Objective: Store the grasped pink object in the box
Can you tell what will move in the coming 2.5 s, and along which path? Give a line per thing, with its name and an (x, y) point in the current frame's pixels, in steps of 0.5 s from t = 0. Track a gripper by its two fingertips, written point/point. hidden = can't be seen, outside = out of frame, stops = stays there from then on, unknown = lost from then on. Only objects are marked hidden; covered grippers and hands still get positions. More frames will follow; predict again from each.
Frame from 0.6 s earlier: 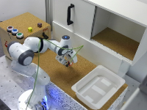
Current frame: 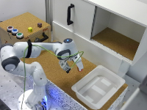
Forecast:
red cube: (80, 69) (84, 76) (87, 82) (88, 85) (87, 89) (87, 89)
gripper: (80, 67)/(78, 65) (83, 74)/(82, 71) (86, 81)/(86, 79) (88, 84)/(88, 81) (89, 83)/(88, 76) (87, 68)/(83, 62)

